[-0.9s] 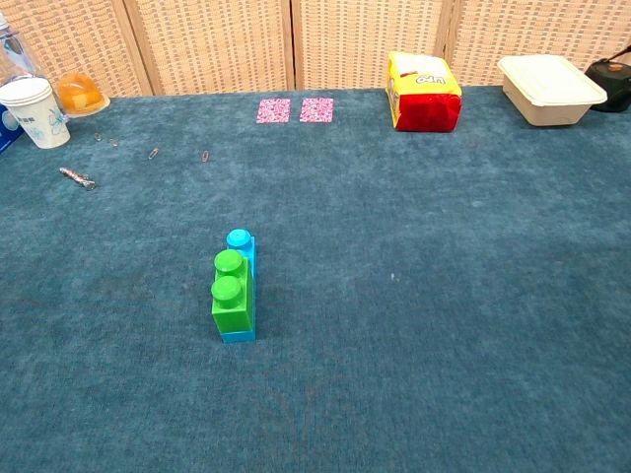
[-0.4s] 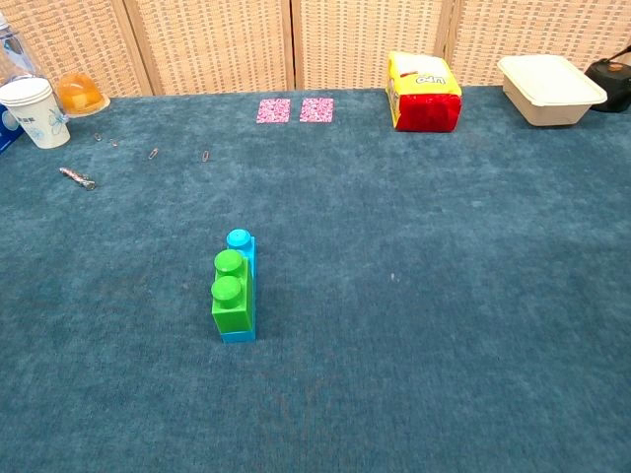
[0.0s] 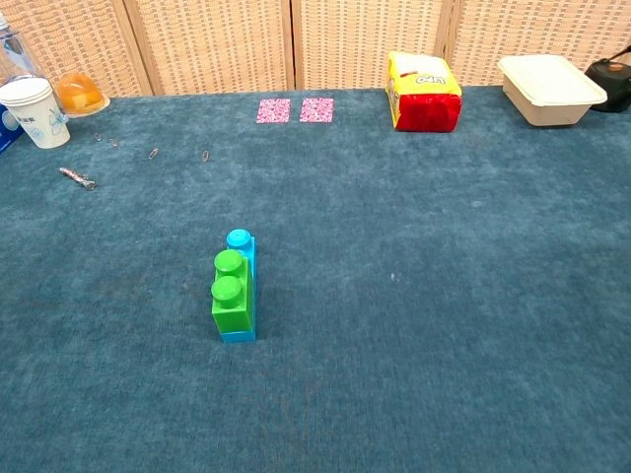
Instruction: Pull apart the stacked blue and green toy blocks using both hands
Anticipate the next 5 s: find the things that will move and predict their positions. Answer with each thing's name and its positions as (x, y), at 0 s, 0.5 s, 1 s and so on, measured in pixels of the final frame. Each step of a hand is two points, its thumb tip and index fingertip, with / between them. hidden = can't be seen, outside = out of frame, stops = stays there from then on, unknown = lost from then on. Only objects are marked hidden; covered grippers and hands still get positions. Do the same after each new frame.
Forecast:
long blue toy block: (240, 284) (240, 284) (240, 284) (240, 284) (244, 285) (245, 288) (253, 255) (252, 188) (265, 133) (307, 94) (382, 81)
green toy block: (232, 293) (232, 293) (232, 293) (232, 293) (236, 293) (241, 297) (274, 272) (274, 217) (287, 168) (332, 130) (401, 121)
left robot hand: outside (40, 213)/(116, 163) (152, 234)/(221, 196) (212, 257)/(271, 227) (223, 268)/(265, 247) (227, 278)/(262, 261) (232, 248)/(257, 224) (232, 187)/(257, 157) (247, 134)/(269, 98) (292, 91)/(303, 49) (372, 75)/(375, 36)

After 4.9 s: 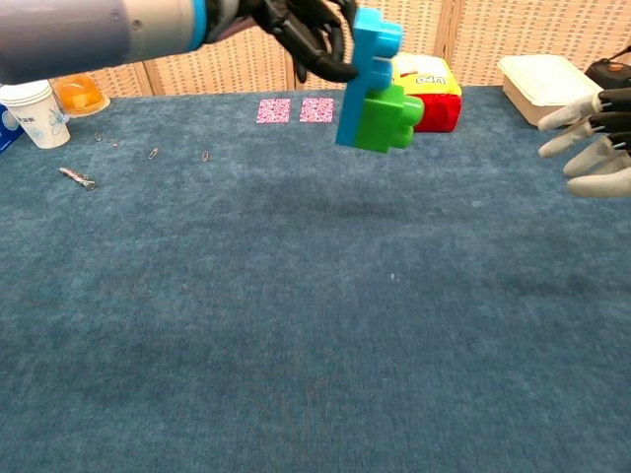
long blue toy block: (367, 79) (445, 89) (480, 99) (477, 102) (439, 93) (384, 94) (326, 124) (322, 183) (348, 260) (365, 309) (367, 308)
green toy block: (387, 119) (457, 130) (489, 140) (495, 141) (510, 158) (515, 192) (509, 230) (506, 235) stops
left robot hand: (355, 73)/(359, 32) (443, 82)/(441, 54) (482, 93)/(475, 65) (475, 97)/(467, 69) (434, 89)/(431, 58) (376, 93)/(377, 59) (315, 126)/(320, 91) (292, 182)/(308, 138) (252, 201)/(282, 137) (132, 169)/(162, 88) (17, 168)/(45, 74)
right robot hand: (569, 186)/(539, 125) (516, 185)/(497, 133) (485, 168)/(491, 119) (482, 159)/(492, 121) (501, 176)/(509, 137) (517, 211)/(516, 169) (542, 225)/(523, 178) (576, 183)/(549, 133) (603, 162)/(576, 108) (620, 150)/(594, 94) outside

